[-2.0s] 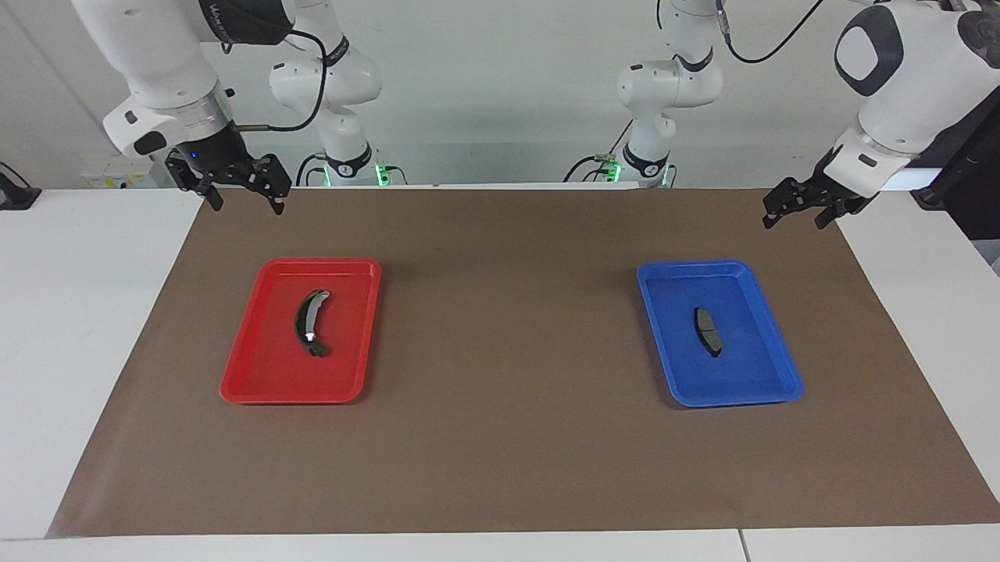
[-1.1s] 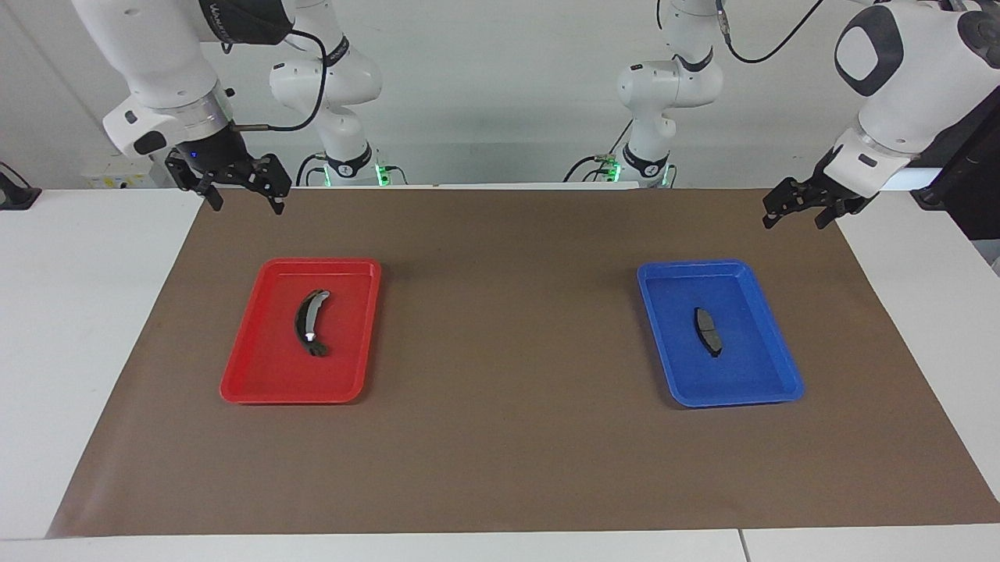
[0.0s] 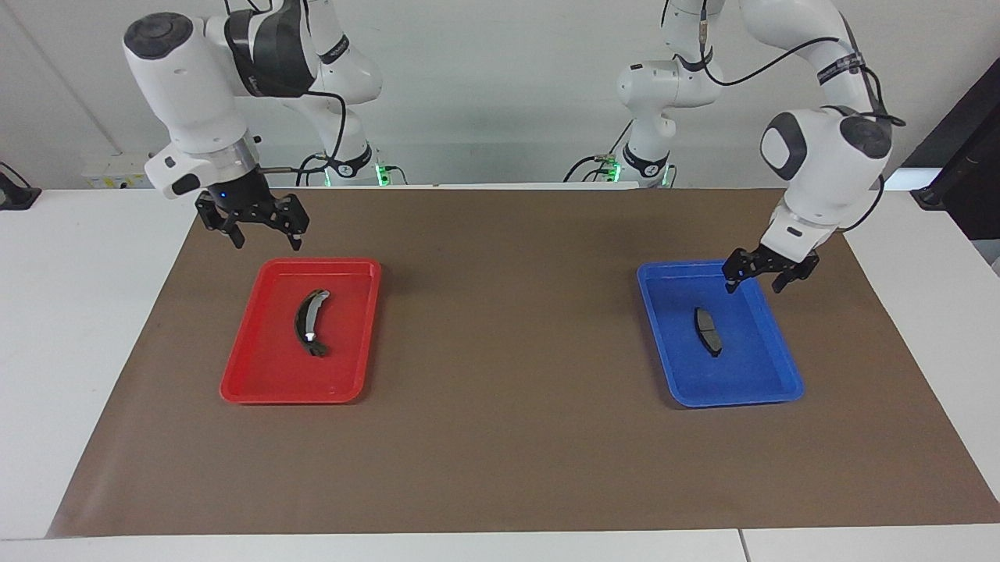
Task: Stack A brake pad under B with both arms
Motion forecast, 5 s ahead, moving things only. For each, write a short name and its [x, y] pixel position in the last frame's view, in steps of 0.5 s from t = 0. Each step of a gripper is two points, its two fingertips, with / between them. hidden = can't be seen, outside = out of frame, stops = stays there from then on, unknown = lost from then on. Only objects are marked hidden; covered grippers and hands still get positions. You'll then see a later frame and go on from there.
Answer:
small dark flat brake pad: [708, 329] [708, 329] [704, 327] [655, 317] [567, 318] [532, 320] stops
curved black and silver brake shoe: [311, 322] [311, 322] [311, 322] [311, 321] [312, 320] [310, 318] [339, 310] [412, 298] [488, 295] [515, 305] [520, 311]
robot's left gripper: [733, 293]/[777, 292] [691, 331]/[723, 332] [704, 331]/[721, 331] [627, 307]/[645, 307] [531, 309]/[548, 311] [520, 312]/[558, 316] [625, 282]/[669, 279] [732, 256]/[777, 251] [787, 217]/[836, 215] stops
robot's right gripper: [242, 245]/[295, 247] [270, 302]/[317, 300] [279, 319]/[322, 316] [282, 317]/[324, 315] [290, 319]/[324, 316] [299, 319]/[318, 317] [310, 305]/[331, 305] [402, 290]/[422, 291] [474, 289]/[493, 292] [505, 302]/[524, 305] [507, 306]/[526, 309]

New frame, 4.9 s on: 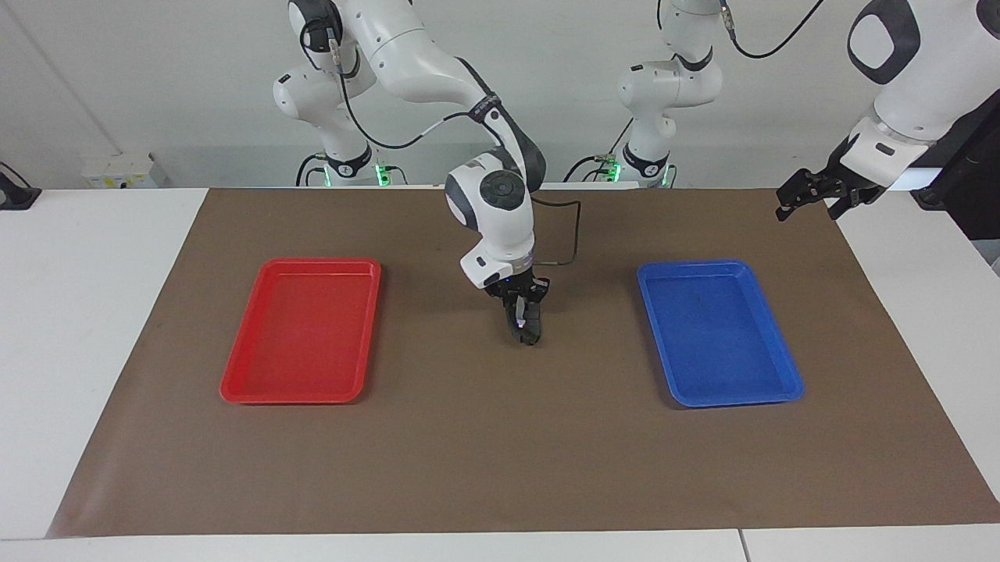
robot's right gripper: [507, 306]/[526, 309] [506, 307]/[525, 308] [510, 307]/[528, 309] [511, 307]/[529, 309] [513, 307]/[531, 309] [510, 306]/[534, 308] [496, 303]/[538, 306] [364, 295]/[413, 299] [282, 273]/[332, 277] [228, 245]/[278, 250] [217, 211]/[270, 214]

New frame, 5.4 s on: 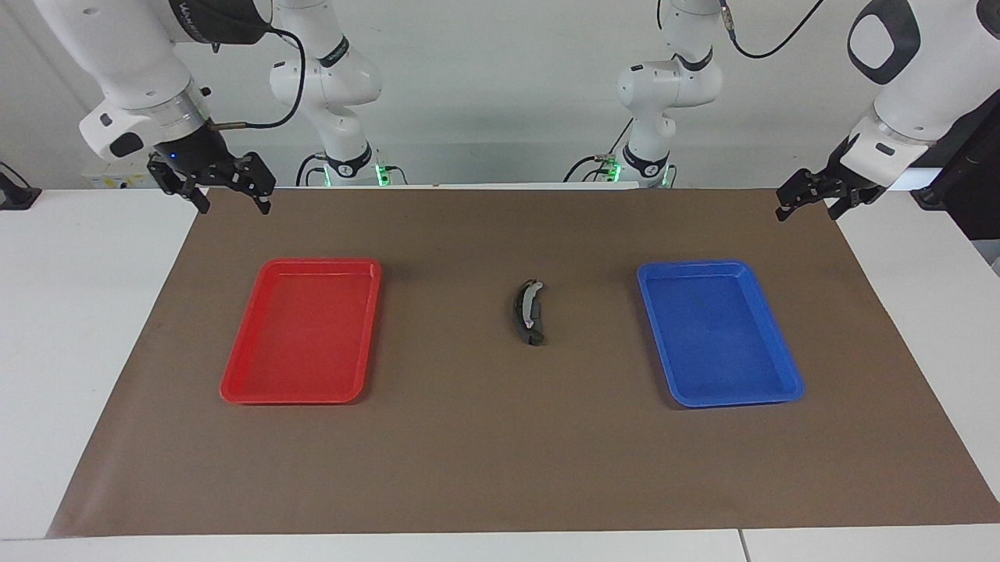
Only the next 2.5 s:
robot's right gripper: [207, 208]/[263, 210] [211, 209]/[269, 208] [227, 208]/[285, 205] stops

